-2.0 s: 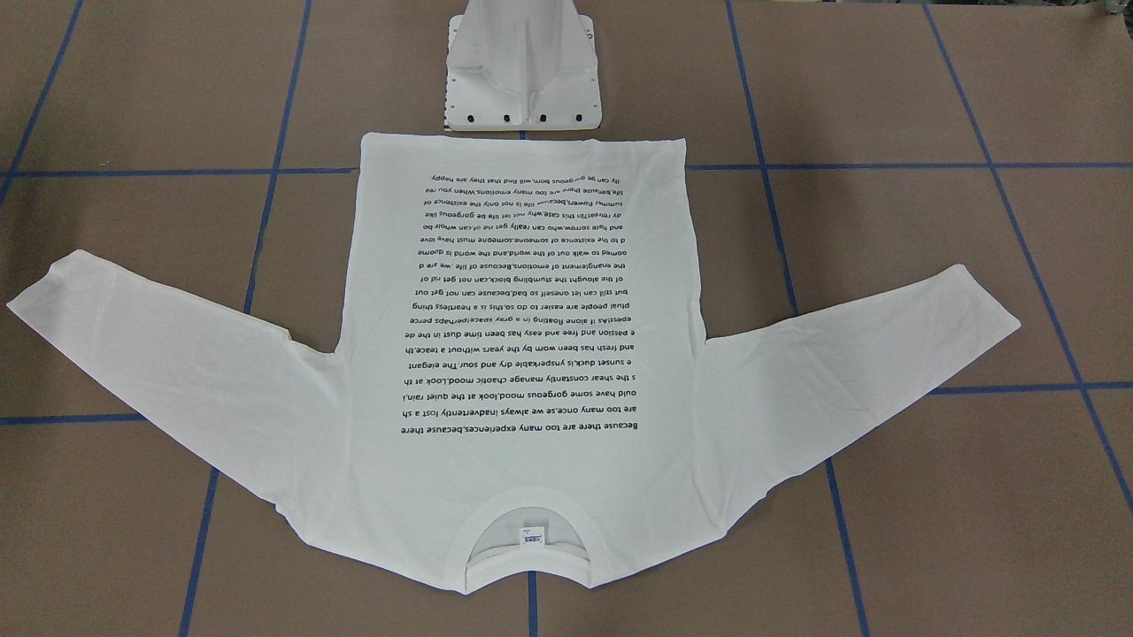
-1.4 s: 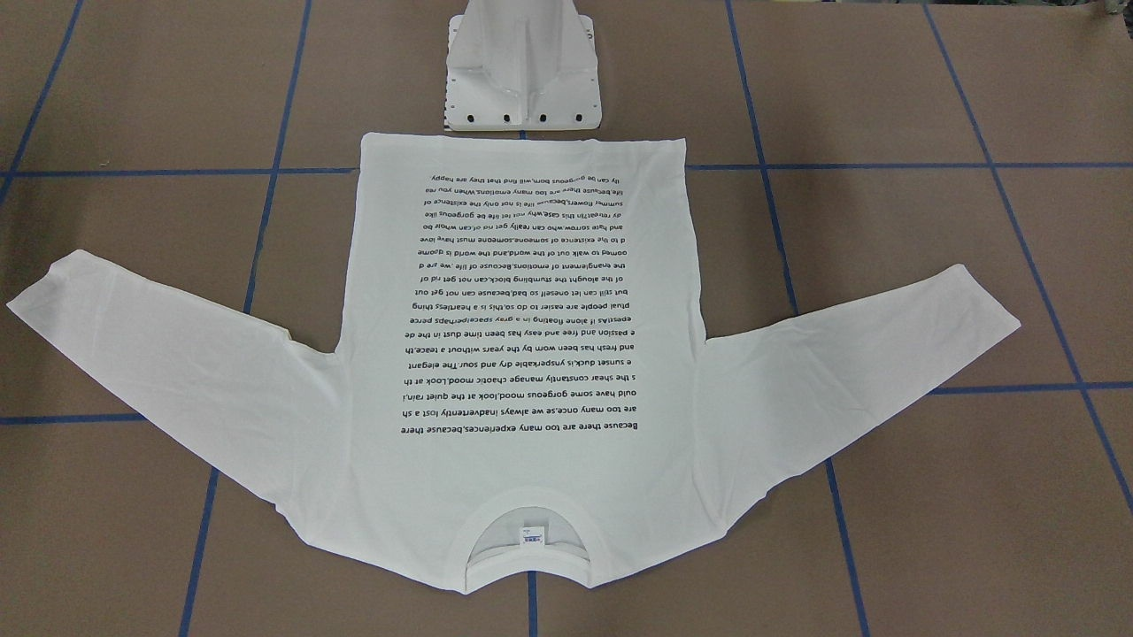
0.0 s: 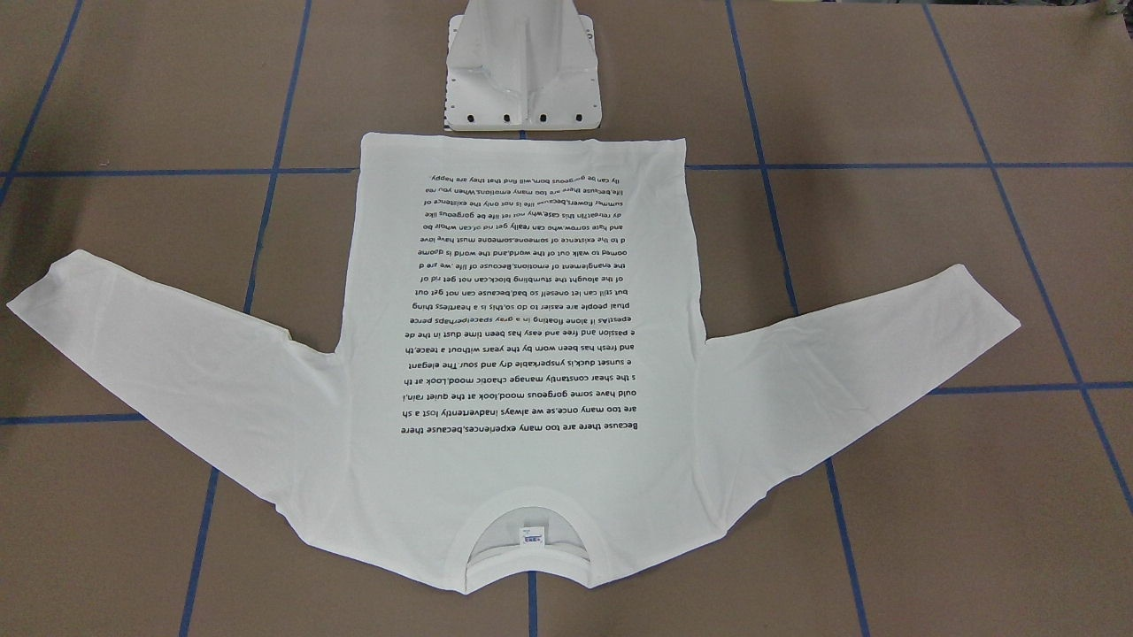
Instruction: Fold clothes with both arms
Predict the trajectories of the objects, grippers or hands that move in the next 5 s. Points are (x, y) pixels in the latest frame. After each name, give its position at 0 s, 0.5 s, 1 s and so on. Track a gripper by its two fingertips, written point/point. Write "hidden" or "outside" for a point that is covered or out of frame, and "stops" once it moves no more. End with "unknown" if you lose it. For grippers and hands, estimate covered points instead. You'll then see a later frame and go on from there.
white long-sleeved shirt with black text: (513, 361) (513, 361) (513, 361) (513, 361) (513, 361) (513, 361) (513, 361) (514, 361) (515, 361) (526, 362) (546, 365)
robot's right gripper: outside (7, 301)/outside (19, 300)/outside (25, 305)/outside (32, 306)/outside (34, 305)/outside (31, 306)/(5, 302) (28, 305)/(19, 304) (41, 298)/(39, 298) (148, 308)/(146, 308) (325, 350)/(323, 349)

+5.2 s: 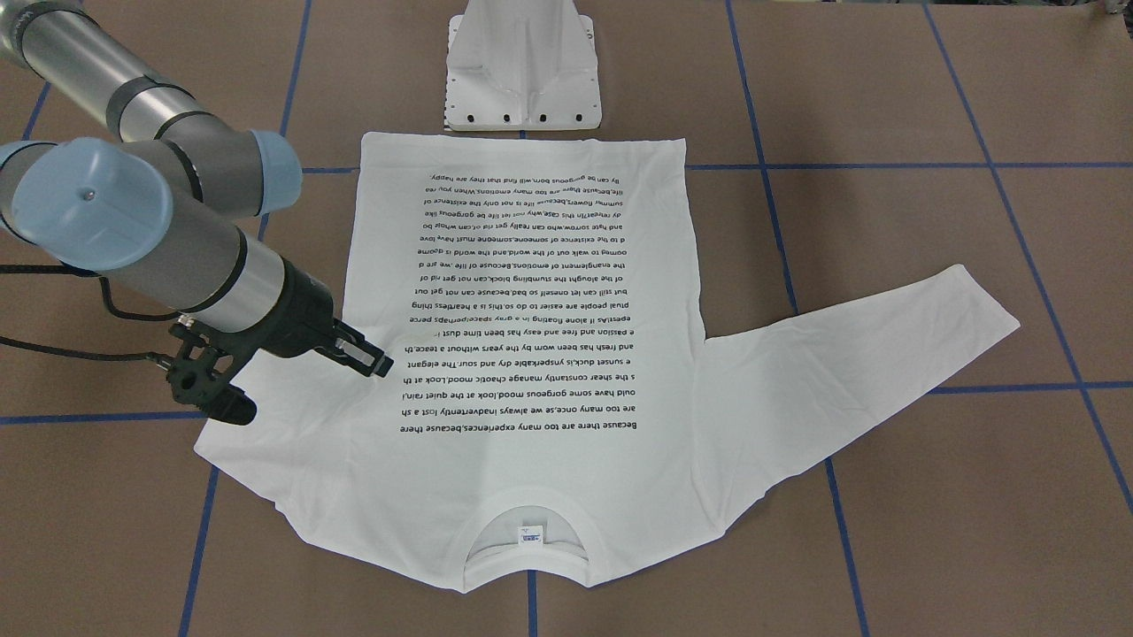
robot's left gripper: outside outside outside outside outside outside outside outside outside (1131, 285)/(1072, 277) (1066, 317)/(1022, 314)
robot's right gripper: (384, 367)/(382, 365) (549, 339)/(546, 338) (632, 315)/(629, 314) (650, 313)/(647, 312) (671, 312)/(668, 311) (680, 309)/(677, 308) (677, 313)/(673, 312) (706, 317)/(659, 308) (703, 332)/(641, 315) (572, 363)/(518, 337) (415, 366)/(369, 337)

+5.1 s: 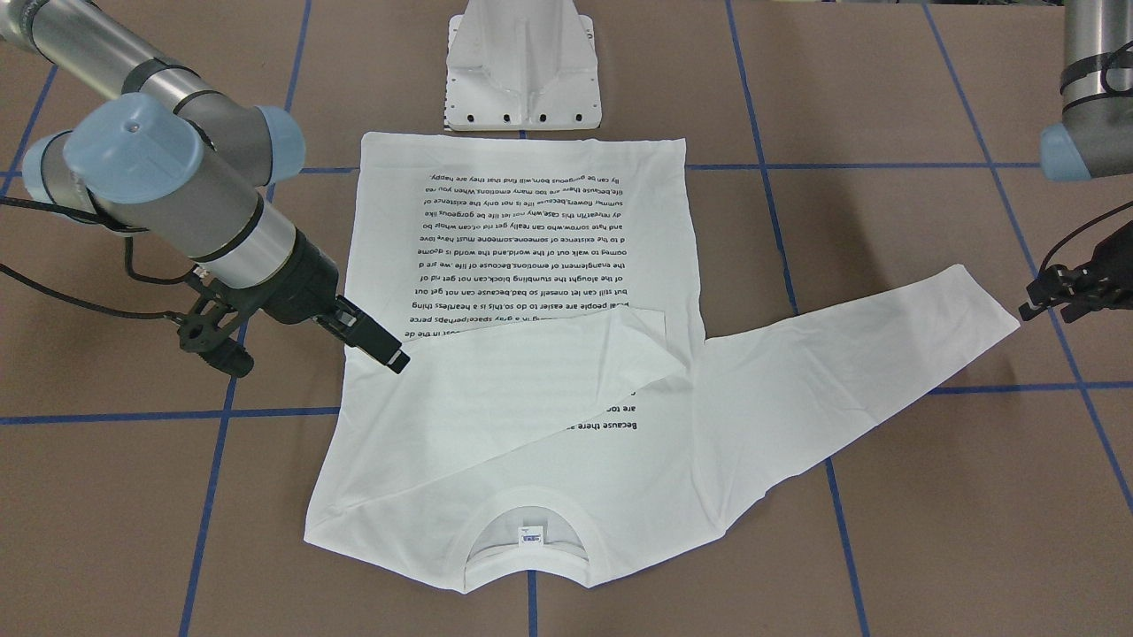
white long-sleeved shirt with black text: (575, 361) (575, 361) (575, 361) (575, 361) (575, 361) (574, 361) (572, 361) (556, 362) (541, 362) (528, 362) (521, 361)
robot's left gripper: (1064, 318)/(1021, 315) (1046, 323)/(1012, 322) (1031, 323)/(1002, 322) (1023, 324)/(995, 324) (1016, 323)/(995, 323) (1001, 324)/(1001, 324) (969, 309)/(968, 309) (865, 290)/(864, 290) (661, 267)/(660, 267) (552, 252)/(551, 252) (460, 254)/(460, 254)
robot's right gripper: (404, 366)/(359, 337) (368, 367)/(325, 337) (360, 366)/(318, 336) (355, 367)/(313, 337) (356, 365)/(314, 335) (358, 363)/(316, 333) (354, 363)/(313, 333) (328, 366)/(285, 339) (311, 367)/(267, 341) (307, 366)/(263, 340) (300, 369)/(257, 343)

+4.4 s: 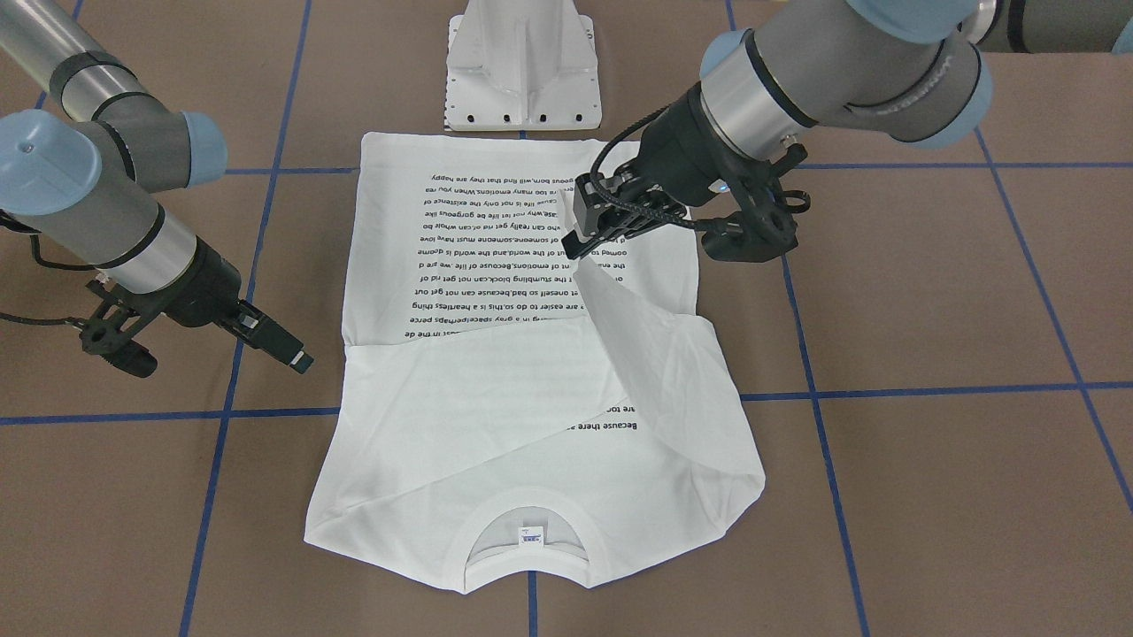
robot's left gripper: (574, 252)/(573, 252) (484, 255)/(483, 255) (426, 255)/(426, 255) (411, 276)/(411, 276) (384, 271)/(384, 271) (376, 272)/(372, 271) (380, 267)/(352, 263) (469, 261)/(435, 253) (620, 262)/(585, 252) (727, 275)/(694, 267) (746, 275)/(712, 268)
robot's right gripper: (307, 367)/(263, 341) (302, 368)/(259, 341) (295, 374)/(252, 347) (285, 377)/(241, 351) (259, 384)/(215, 358) (249, 386)/(204, 360) (248, 386)/(204, 359) (317, 330)/(273, 309) (372, 234)/(331, 218) (393, 160)/(355, 141) (396, 143)/(361, 120)

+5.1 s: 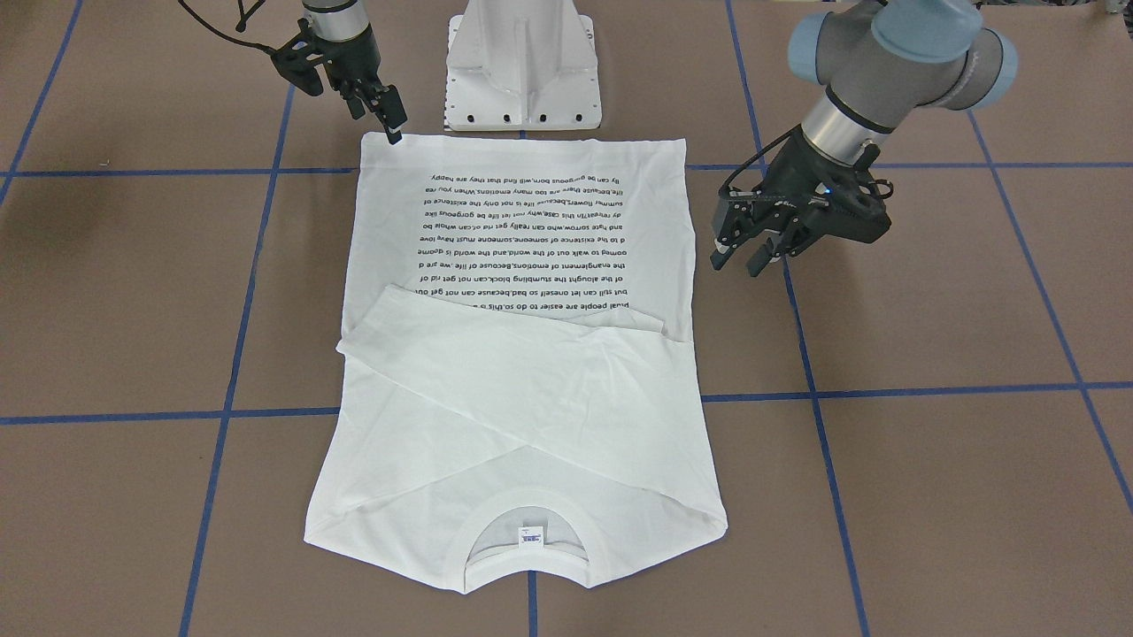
robot's left gripper: (747, 274)/(713, 267) (755, 270)/(721, 264) (756, 268)/(722, 261) (755, 264)/(721, 257) (754, 262)/(721, 255) (762, 261)/(729, 254) (771, 250)/(739, 245) (776, 244)/(745, 243) (754, 211)/(726, 214) (707, 156)/(682, 161) (700, 139)/(672, 146)
robot's right gripper: (395, 143)/(361, 120) (391, 147)/(360, 125) (388, 145)/(362, 124) (382, 146)/(362, 129) (376, 145)/(364, 134) (372, 139)/(366, 133) (367, 134)/(367, 134) (368, 129)/(368, 129) (368, 122)/(368, 122) stops

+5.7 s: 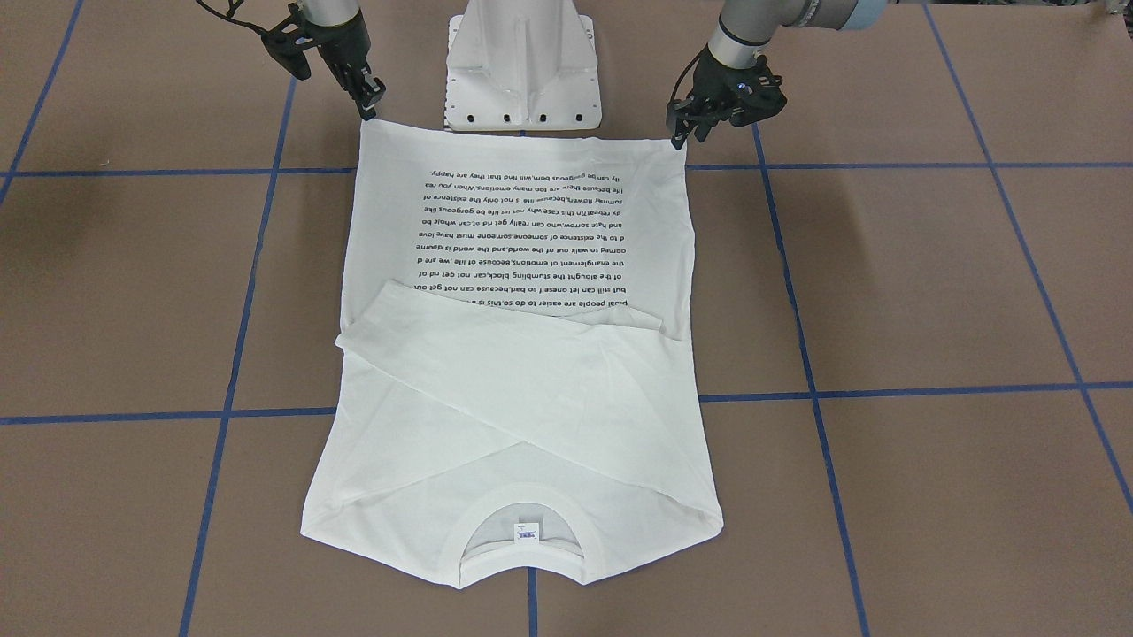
white long-sleeved shirt with black text: (517, 356) (517, 356) (517, 356) (517, 354) (516, 349) (515, 344) (515, 342) (515, 339) (516, 356) (516, 385) (517, 409)
robot's left gripper: (698, 141)/(673, 149) (694, 141)/(674, 148) (688, 140)/(674, 145) (681, 142)/(681, 142) (673, 129)/(673, 129) (664, 88)/(663, 88) (661, 76)/(660, 76) (662, 94)/(662, 94) (682, 158)/(682, 158) (709, 236)/(708, 236) (724, 299)/(724, 299)
robot's right gripper: (369, 120)/(369, 119) (369, 120)/(369, 120) (369, 120)/(369, 120) (370, 119)/(369, 119) (369, 117)/(369, 117) (362, 107)/(362, 107) (359, 104)/(359, 104) (335, 123)/(335, 123) (307, 149)/(306, 149) (312, 211)/(312, 211) (287, 282)/(287, 282)

